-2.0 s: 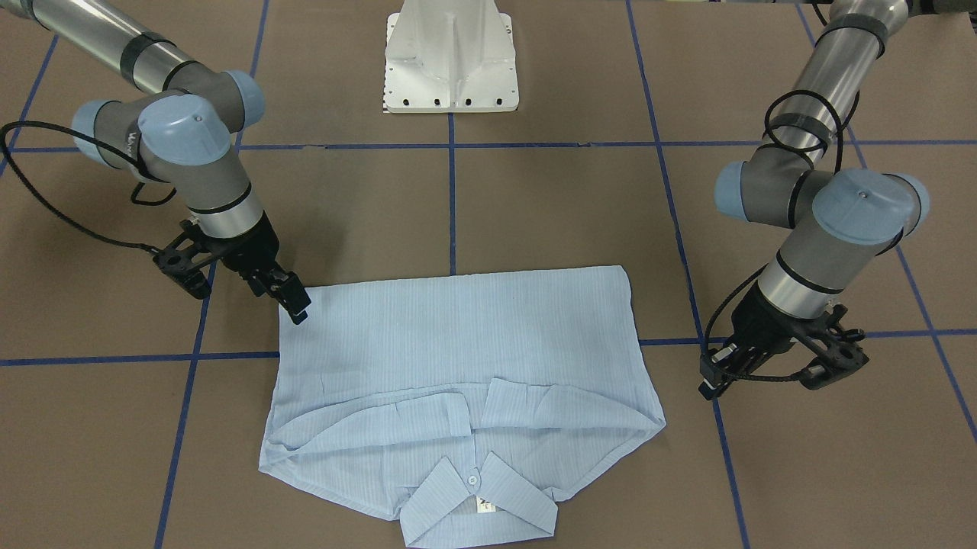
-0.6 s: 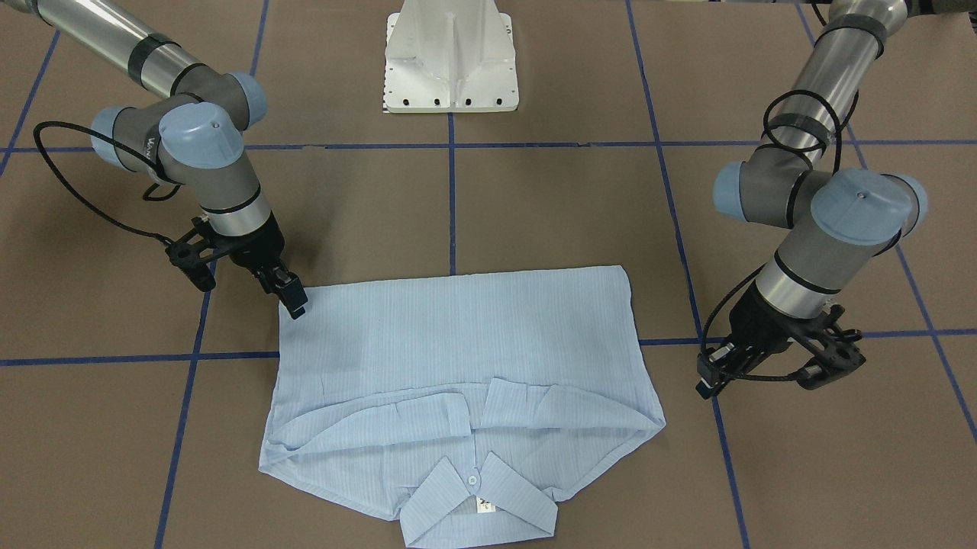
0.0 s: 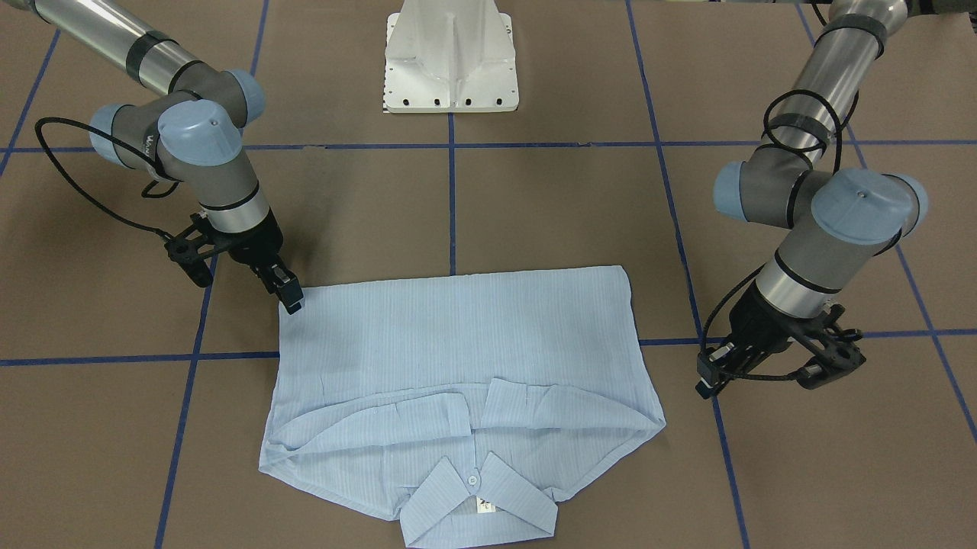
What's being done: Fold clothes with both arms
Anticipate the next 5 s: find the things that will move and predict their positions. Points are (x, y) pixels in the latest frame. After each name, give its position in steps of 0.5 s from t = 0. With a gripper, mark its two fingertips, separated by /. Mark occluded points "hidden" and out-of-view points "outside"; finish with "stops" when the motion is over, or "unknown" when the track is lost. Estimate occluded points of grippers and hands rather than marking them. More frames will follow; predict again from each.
light blue collared shirt: (461, 393) (459, 389) (456, 385) (438, 348) (403, 277) (367, 206) (366, 204) (366, 204) (366, 204) (366, 204) (385, 214)
robot's left gripper: (709, 392)/(702, 395) (708, 391)/(700, 394) (707, 390)/(699, 393) (668, 358)/(660, 359) (620, 286)/(612, 286) (590, 261)/(580, 262) (568, 236)/(550, 243) (547, 205)/(527, 215) (534, 199)/(515, 209) (529, 205)/(514, 214) (537, 235)/(537, 235)
robot's right gripper: (296, 312)/(276, 291) (290, 303)/(289, 301) (290, 285)/(290, 285) (277, 202)/(277, 202) (299, 76)/(299, 76) (311, 19)/(300, 14) (328, 55)/(290, 36) (318, 168)/(284, 150) (301, 207)/(265, 189) (298, 221)/(262, 203) (311, 235)/(274, 217)

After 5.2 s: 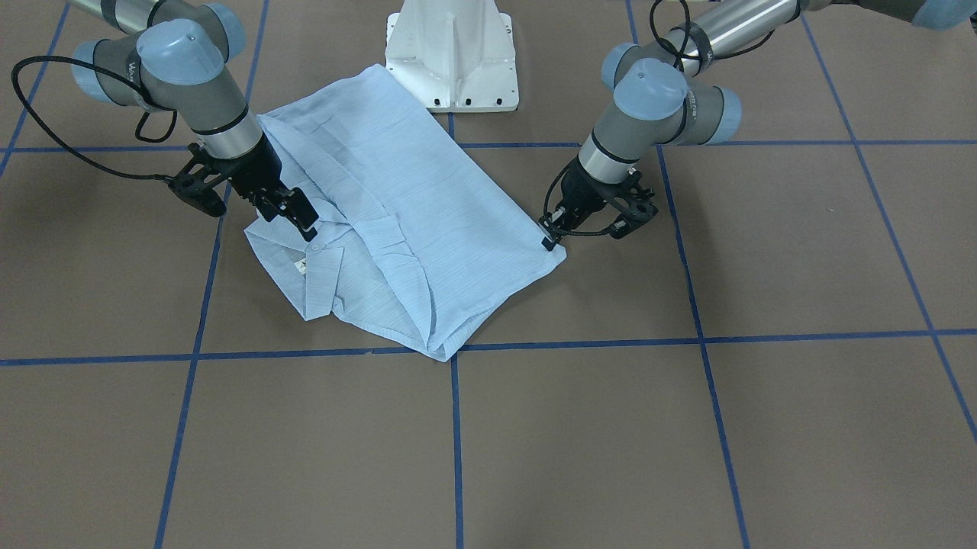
light blue collared shirt: (392, 218) (421, 258) (450, 299) (456, 308) stops
robot's left gripper: (547, 249)/(547, 249) (579, 331)/(579, 331) (566, 424)/(566, 424) (576, 442)/(559, 449) (639, 434)/(622, 440) (694, 395)/(678, 398) (701, 388)/(686, 392) (699, 387)/(684, 390) (697, 385)/(681, 387) stops
robot's right gripper: (312, 239)/(275, 221) (313, 239)/(276, 222) (318, 239)/(281, 223) (349, 232)/(310, 217) (419, 188)/(372, 177) (442, 169)/(393, 175) (443, 169)/(397, 181) (440, 172)/(395, 182) (394, 168)/(347, 176) (354, 168)/(304, 176) (388, 179)/(337, 188)

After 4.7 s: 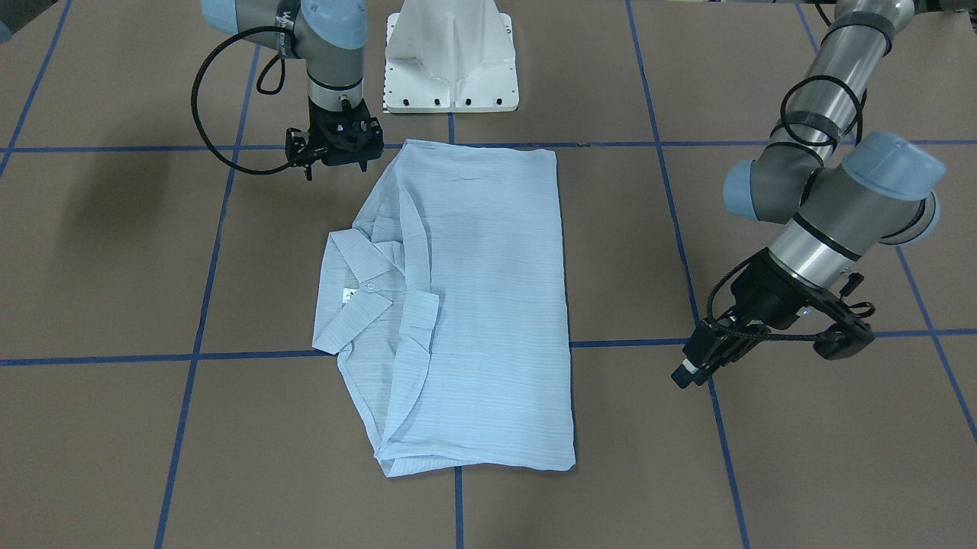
robot's right gripper: (362, 171)/(313, 179) (416, 190)/(366, 200) (433, 212)/(385, 222) (394, 229)/(344, 237) (333, 228)/(279, 239) (340, 218)/(284, 222) (398, 183)/(352, 171) (418, 168)/(387, 146) (423, 162)/(400, 137) stops

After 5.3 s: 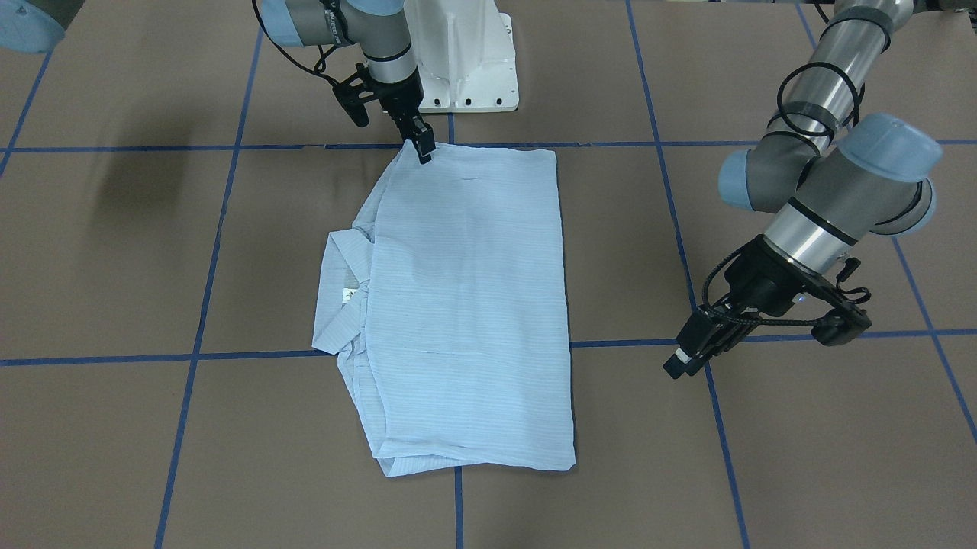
robot's left gripper: (685, 372)/(670, 374) (685, 372)/(670, 374) (685, 369)/(670, 371) (669, 341)/(654, 343) (634, 291)/(622, 295) (556, 206)/(544, 211) (546, 168)/(533, 174) (540, 150)/(526, 157) (535, 142)/(521, 149) stops
robot's right gripper: (426, 163)/(410, 143) (421, 158)/(420, 157) (412, 157)/(412, 156) (394, 150)/(394, 149) (395, 144)/(394, 143) stops

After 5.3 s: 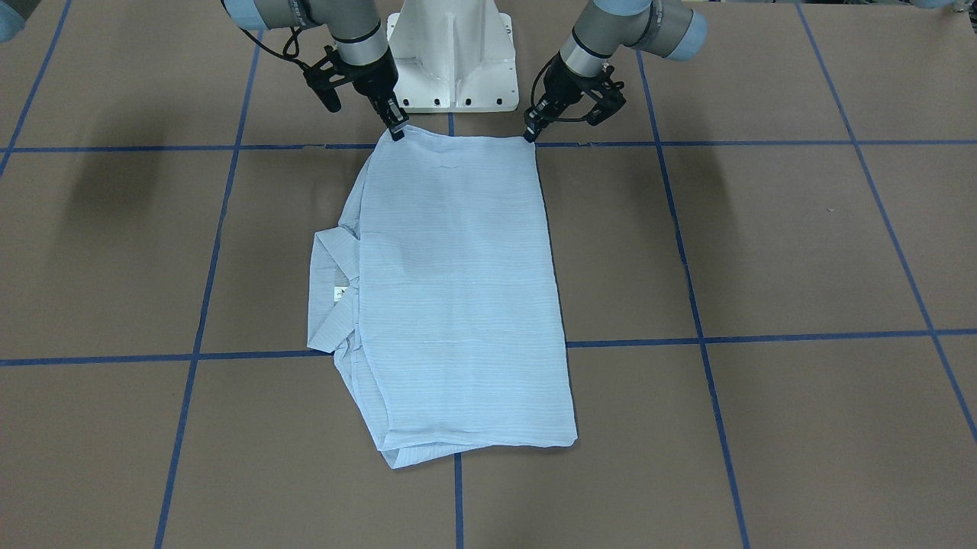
light blue collared shirt: (449, 297) (449, 295) (449, 297) (448, 310) (448, 323) (448, 335) (451, 346) (452, 353) stops
robot's left gripper: (528, 141)/(526, 142) (526, 135)/(526, 135) (519, 113)/(519, 113) (516, 97)/(516, 97) (518, 155)/(517, 155) (535, 266)/(535, 266) (553, 348)/(552, 348) (564, 391)/(564, 391) (567, 404)/(566, 405) (611, 428)/(596, 434) (703, 433)/(686, 436)
robot's right gripper: (399, 140)/(399, 139) (399, 140)/(398, 139) (401, 128)/(400, 128) (385, 138)/(385, 138) (376, 187)/(375, 186) (379, 280)/(378, 279) (394, 372)/(394, 371) (404, 417)/(403, 416) (403, 430)/(401, 428) (367, 463)/(339, 429) (259, 473)/(214, 439)

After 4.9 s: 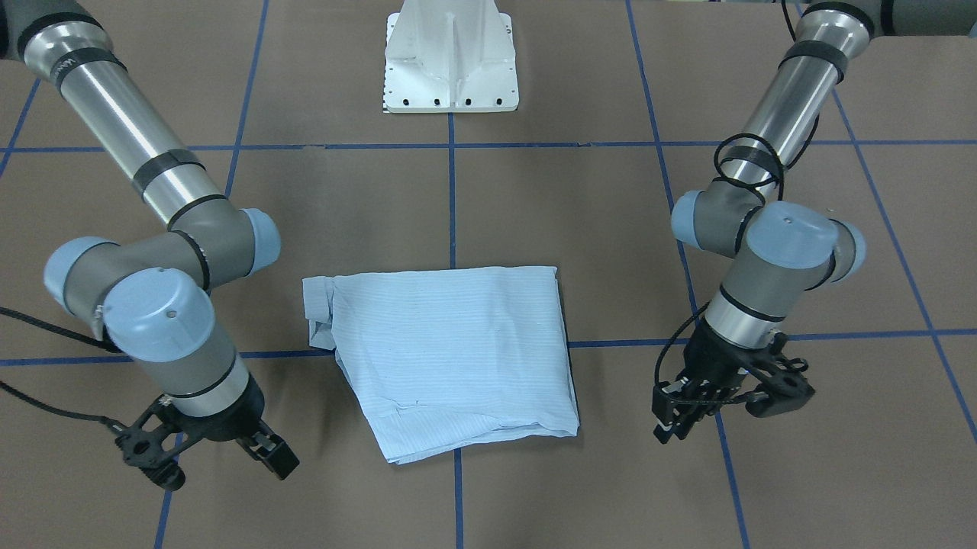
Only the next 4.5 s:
robot's left gripper: (674, 436)/(657, 439) (829, 406)/(808, 403) (953, 335)/(912, 323) outside/(954, 261) outside/(965, 240) outside/(973, 233) outside/(974, 230) outside outside outside
robot's right gripper: (289, 473)/(247, 436) (115, 466)/(56, 448) outside outside outside outside outside outside outside outside

